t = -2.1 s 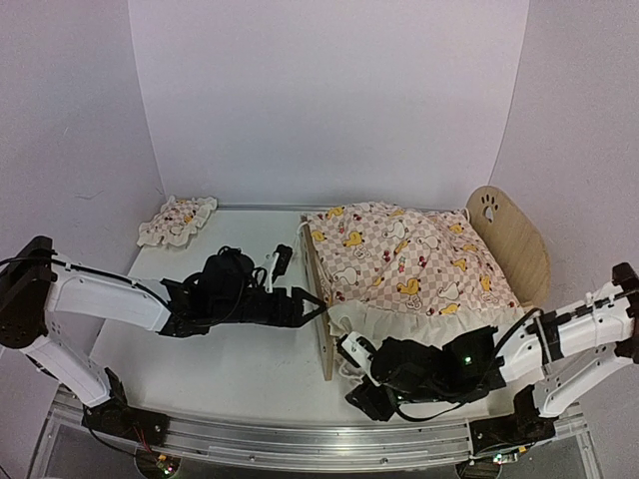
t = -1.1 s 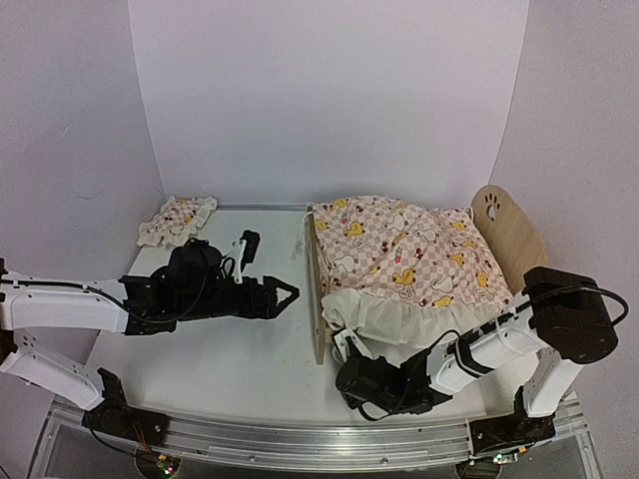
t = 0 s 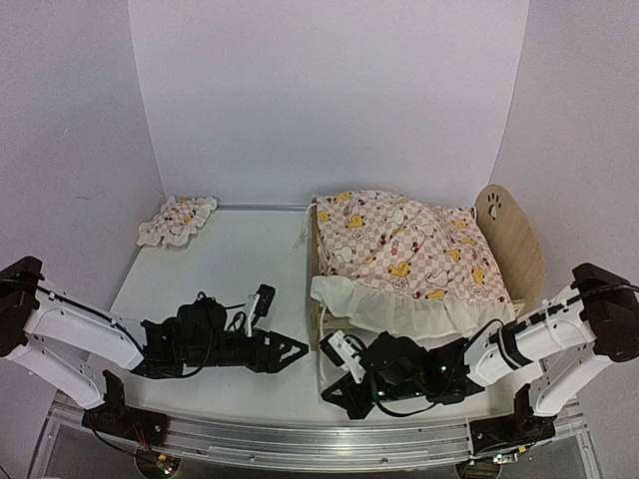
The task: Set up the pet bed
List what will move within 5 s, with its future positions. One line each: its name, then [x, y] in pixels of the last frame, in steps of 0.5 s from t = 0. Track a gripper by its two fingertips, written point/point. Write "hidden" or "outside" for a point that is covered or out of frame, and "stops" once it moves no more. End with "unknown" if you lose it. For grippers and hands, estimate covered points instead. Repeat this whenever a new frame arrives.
robot's left gripper: [292, 345]/[307, 348] [306, 369]/[317, 370] [311, 384]/[321, 381] [299, 375]/[313, 369] [317, 369]/[327, 365] [314, 371]/[315, 371] [308, 373]/[309, 373] [308, 374]/[309, 373] [305, 372]/[306, 371] [307, 363]/[307, 362] [306, 357]/[306, 357]
robot's right gripper: [323, 397]/[323, 397] [318, 388]/[318, 388] [311, 397]/[311, 397] [311, 398]/[311, 397] [313, 399]/[313, 399] [318, 400]/[335, 387] [325, 390]/[330, 387] [320, 343]/[320, 343] [300, 327]/[303, 325] [319, 349]/[335, 341] [306, 366]/[321, 360]

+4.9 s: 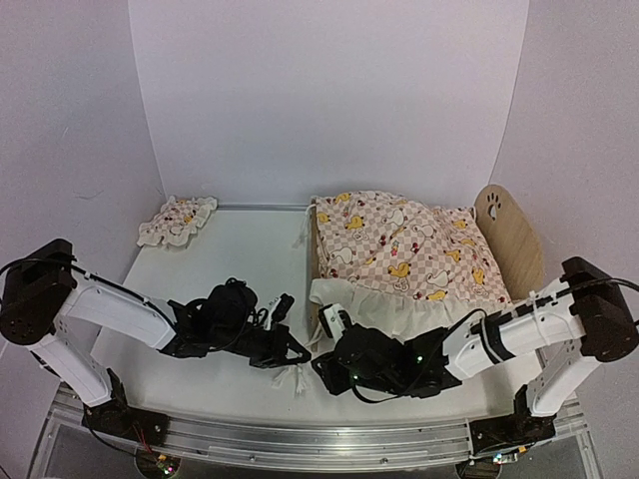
robot's left gripper: [308, 357]/[309, 357] [294, 349]/[295, 349] [285, 347]/[286, 347] [278, 343]/[278, 343] [289, 367]/[289, 367] [297, 347]/[313, 351] [301, 327]/[320, 332] [305, 327]/[311, 328] [307, 330]/[308, 330] [315, 327]/[315, 327] [317, 330]/[318, 330]
robot's right gripper: [313, 364]/[328, 357] [296, 375]/[314, 368] [276, 363]/[300, 358] [281, 368]/[300, 364] [328, 373]/[328, 373] [335, 361]/[336, 361] [333, 357]/[333, 357] [331, 356]/[331, 356] [332, 352]/[332, 352] [325, 331]/[325, 331] [311, 327]/[311, 327]

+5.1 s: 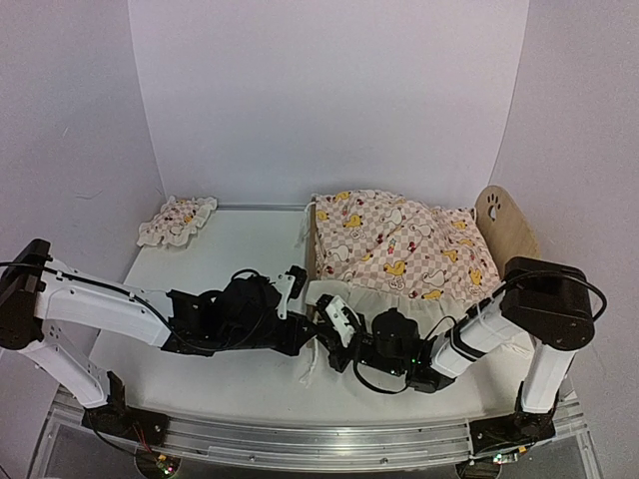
robot's left gripper: [315, 331]/[317, 332] [273, 313]/[285, 308] [298, 331]/[304, 327] [297, 335]/[304, 329] [293, 332]/[300, 322] [301, 336]/[307, 328] [303, 335]/[310, 324] [294, 328]/[298, 321] [302, 327]/[306, 321] [306, 333]/[309, 329] [309, 332]/[310, 331]
robot's right gripper: [309, 328]/[309, 328] [308, 328]/[308, 328] [306, 330]/[306, 330] [306, 330]/[306, 330] [304, 336]/[304, 335] [304, 334]/[304, 334] [304, 334]/[304, 334] [304, 334]/[304, 333] [304, 334]/[304, 334] [304, 335]/[304, 335] [300, 351]/[309, 336]

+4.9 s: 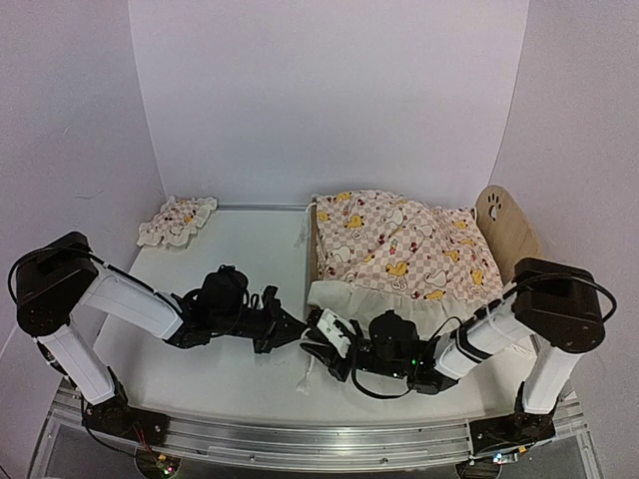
robot's left gripper: [308, 332]/[309, 331] [311, 331]/[311, 330] [307, 332]/[308, 331] [309, 323]/[310, 322] [311, 258]/[312, 258] [292, 257]/[293, 257] [279, 337]/[286, 338] [278, 302]/[310, 309] [306, 292]/[322, 296] [325, 315]/[325, 315] [316, 345]/[316, 346]
robot's right gripper: [302, 346]/[307, 335] [306, 370]/[323, 359] [307, 361]/[321, 355] [326, 358]/[327, 358] [325, 341]/[326, 341] [327, 335]/[328, 335] [332, 346]/[343, 342] [351, 344]/[382, 325] [373, 289]/[412, 277] [392, 281]/[433, 270] [423, 260]/[465, 254]

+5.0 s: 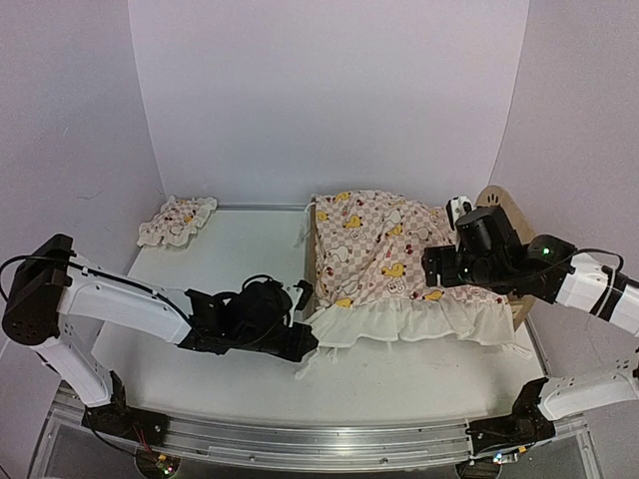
wooden pet bed frame: [421, 265] [421, 265] [421, 265] [396, 262] [333, 259] [316, 258] stops
large pink duck-print cushion with white ruffle and ties: [401, 270] [401, 271] [401, 271] [377, 266] [317, 251] [301, 246] [301, 246] [295, 240] stops
robot's left gripper: [315, 345]/[316, 345] [318, 355]/[318, 355] [272, 325]/[300, 334] [275, 266]/[310, 282] [338, 284]/[368, 320] [350, 315]/[374, 352] [349, 317]/[362, 331] [329, 276]/[329, 276] [315, 253]/[315, 254] [307, 250]/[308, 250] [308, 248]/[308, 248]
robot's right gripper: [423, 261]/[465, 255] [435, 244]/[478, 241] [523, 231]/[561, 245] [498, 236]/[529, 246] [408, 244]/[440, 248] [435, 243]/[464, 246] [435, 250]/[465, 253] [423, 266]/[444, 258] [341, 286]/[357, 279] [334, 289]/[342, 288] [334, 282]/[336, 282]

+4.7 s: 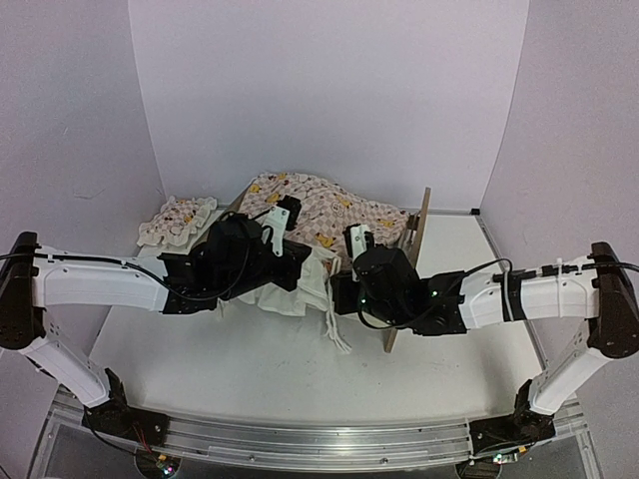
large pink duck-print cushion with white ruffle and ties: [292, 239] [292, 239] [293, 240] [296, 242] [298, 242] [299, 242] [299, 242] [299, 243] [300, 244] [303, 245] [306, 248]
robot's left gripper: [308, 250]/[308, 250] [307, 246]/[307, 246] [312, 254]/[313, 254] [333, 265]/[333, 265] [335, 270]/[335, 270] [336, 268]/[336, 268] [337, 267]/[338, 267] [336, 269]/[336, 269] [340, 268]/[340, 268] [366, 263]/[366, 263] [364, 277]/[366, 278]
robot's right gripper: [332, 280]/[338, 279] [338, 279]/[339, 279] [345, 254]/[346, 254] [384, 256]/[384, 255] [387, 256]/[387, 256] [386, 255]/[386, 254] [403, 252]/[403, 251] [392, 275]/[392, 274] [380, 286]/[404, 262] [396, 266]/[435, 263] [395, 287]/[416, 288]

